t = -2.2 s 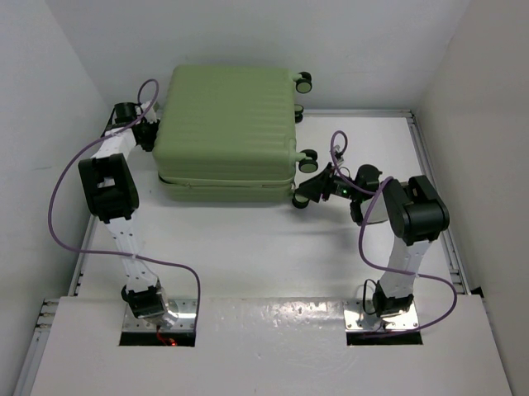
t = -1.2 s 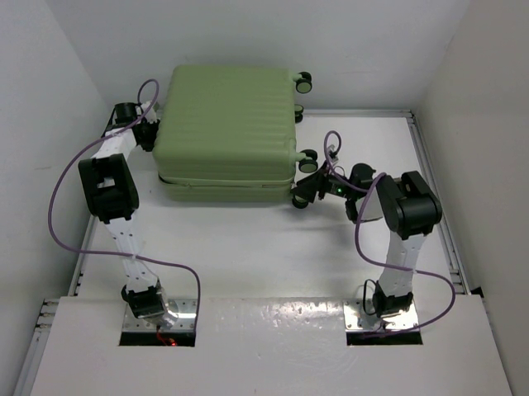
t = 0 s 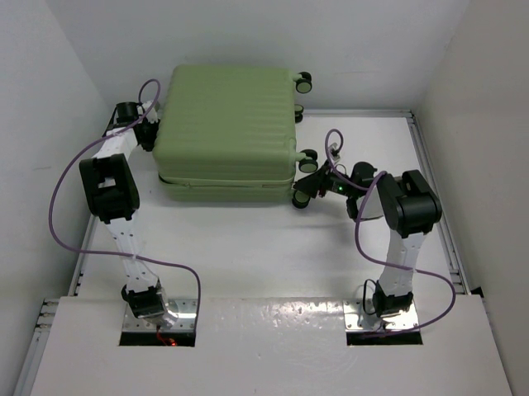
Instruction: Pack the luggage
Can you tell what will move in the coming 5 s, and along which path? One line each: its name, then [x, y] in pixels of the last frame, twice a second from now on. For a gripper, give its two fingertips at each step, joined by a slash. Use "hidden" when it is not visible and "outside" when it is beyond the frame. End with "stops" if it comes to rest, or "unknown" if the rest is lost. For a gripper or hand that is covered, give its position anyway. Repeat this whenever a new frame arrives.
green hard-shell suitcase: [227, 134] [227, 134] [227, 134] [228, 132] [230, 126] [231, 125] [231, 125] [232, 125] [235, 125] [231, 127] [208, 136]
robot's left gripper: [168, 149]/[169, 149] [169, 149]/[170, 149] [169, 149]/[170, 149] [169, 149]/[170, 149] [167, 149]/[168, 149] [168, 149]/[169, 149] [169, 148]/[170, 148] [170, 147]/[171, 147] [157, 143]/[178, 141] [140, 125]/[162, 116] [124, 166]/[144, 154]
robot's right gripper: [294, 185]/[297, 181] [292, 185]/[296, 181] [292, 185]/[293, 183] [292, 185]/[292, 185] [299, 169]/[299, 169] [305, 152]/[305, 152] [300, 133]/[300, 133] [289, 106]/[289, 106] [298, 141]/[301, 143] [294, 155]/[296, 158] [252, 211]/[255, 211]

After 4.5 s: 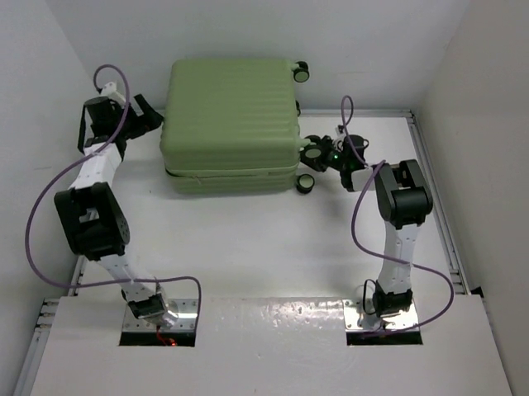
green hard-shell suitcase: [232, 126] [209, 136] [208, 136] [208, 136] [205, 136] [203, 137] [224, 132] [229, 132] [235, 131] stops
robot's left gripper: [140, 125]/[162, 116] [124, 166]/[144, 154] [129, 194]/[144, 175] [134, 183]/[154, 169] [117, 184]/[139, 169] [135, 208]/[151, 190] [154, 168]/[171, 157] [164, 177]/[180, 164] [153, 176]/[173, 166] [143, 182]/[165, 172] [142, 183]/[164, 173]
robot's right gripper: [294, 155]/[296, 158] [252, 211]/[255, 211] [319, 129]/[324, 130] [300, 111]/[306, 115] [286, 129]/[288, 130] [277, 156]/[278, 157] [277, 181]/[277, 182] [322, 173]/[332, 176] [305, 155]/[329, 156] [304, 161]/[317, 157] [301, 150]/[313, 144]

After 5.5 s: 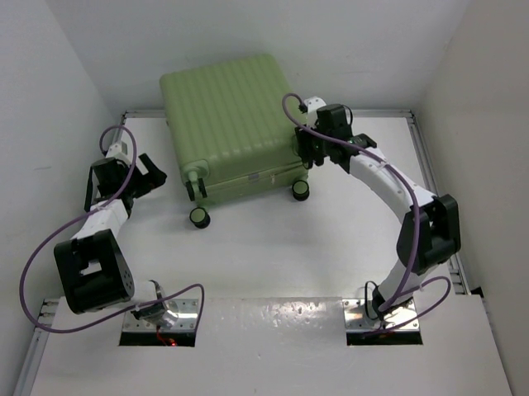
robot's left gripper: [142, 184]/[164, 174] [142, 181]/[164, 170] [139, 186]/[162, 176] [136, 189]/[163, 182] [133, 190]/[160, 183] stops
robot's right gripper: [303, 151]/[315, 146] [306, 154]/[325, 150] [306, 174]/[308, 174] [273, 196]/[276, 195] [273, 184]/[275, 183] [265, 180]/[268, 179] [267, 179]/[267, 179] [280, 185]/[280, 184] [269, 187]/[281, 182] [267, 181]/[278, 178] [272, 179]/[272, 179]

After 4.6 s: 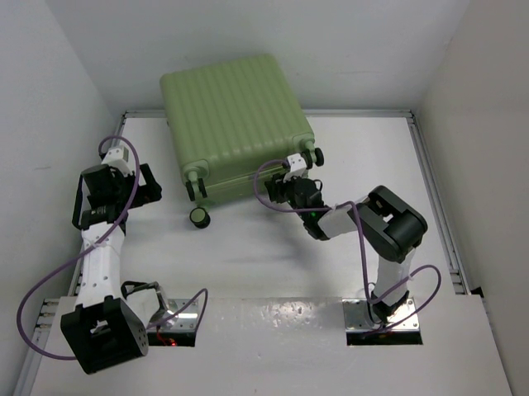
green hard-shell suitcase: [235, 130] [235, 130] [235, 130] [235, 130] [235, 130] [235, 130] [234, 129] [233, 127] [228, 125] [224, 123] [221, 124]
robot's left gripper: [131, 192]/[159, 186] [131, 192]/[159, 186] [140, 177]/[167, 177] [182, 182]/[205, 181] [182, 176]/[205, 172] [188, 185]/[209, 182] [189, 185]/[207, 181] [181, 181]/[197, 174] [173, 173]/[189, 168] [152, 162]/[169, 160] [140, 158]/[167, 158]
robot's right gripper: [269, 181]/[277, 178] [272, 179]/[272, 179] [273, 178]/[273, 178] [273, 178]/[273, 178] [273, 178]/[273, 178] [273, 177]/[273, 177] [276, 177]/[276, 177] [307, 173]/[307, 173] [309, 157]/[309, 157] [295, 125]/[295, 125] [294, 112]/[294, 112]

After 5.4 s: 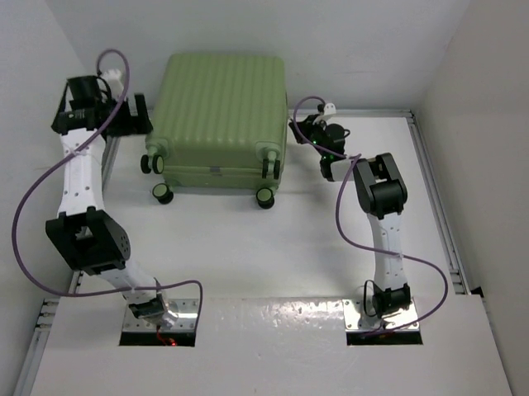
green hard-shell suitcase: [219, 125] [219, 125] [219, 125] [220, 124] [223, 123] [223, 123] [223, 123] [226, 128] [234, 142] [238, 148] [238, 148]
robot's left gripper: [123, 128]/[152, 127] [221, 134]/[246, 143] [265, 151]/[292, 156] [253, 168]/[278, 171] [263, 167]/[282, 175] [269, 153]/[296, 165] [274, 157]/[290, 163] [268, 169]/[283, 180] [236, 198]/[244, 215] [220, 203]/[226, 220] [219, 202]/[225, 219]
robot's right gripper: [293, 122]/[293, 122] [287, 125]/[287, 125] [287, 125]/[287, 125] [290, 127]/[290, 127] [293, 128]/[293, 128] [293, 128]/[293, 128] [295, 126]/[295, 126] [294, 135]/[294, 135] [300, 170]/[300, 170] [297, 189]/[297, 189] [287, 192]/[288, 191]

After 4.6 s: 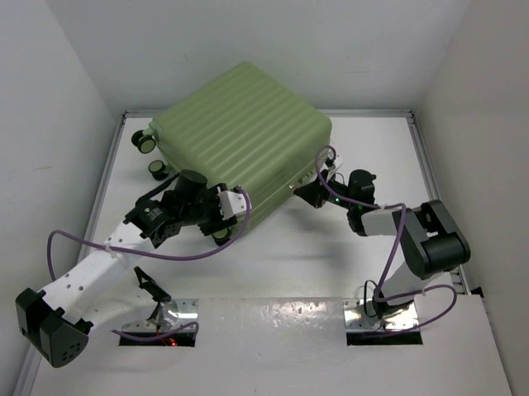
green hard-shell suitcase: [238, 148] [238, 148] [236, 147] [232, 140] [226, 131] [224, 130] [224, 130] [224, 130] [216, 128] [197, 124] [180, 130]
robot's left gripper: [221, 203]/[226, 220] [219, 201]/[225, 219] [217, 201]/[223, 217] [186, 192]/[195, 204] [173, 186]/[183, 197] [169, 186]/[179, 197] [168, 186]/[179, 197] [169, 185]/[180, 196] [129, 170]/[157, 172] [95, 116]/[129, 123] [217, 118]/[231, 132]
robot's right gripper: [295, 191]/[295, 191] [284, 191]/[287, 190] [284, 191]/[284, 191] [308, 172]/[308, 172] [303, 157]/[303, 157] [303, 158]/[303, 158] [316, 145]/[316, 145] [304, 123]/[304, 123] [283, 119]/[283, 119] [264, 133]/[264, 133] [247, 144]/[247, 144]

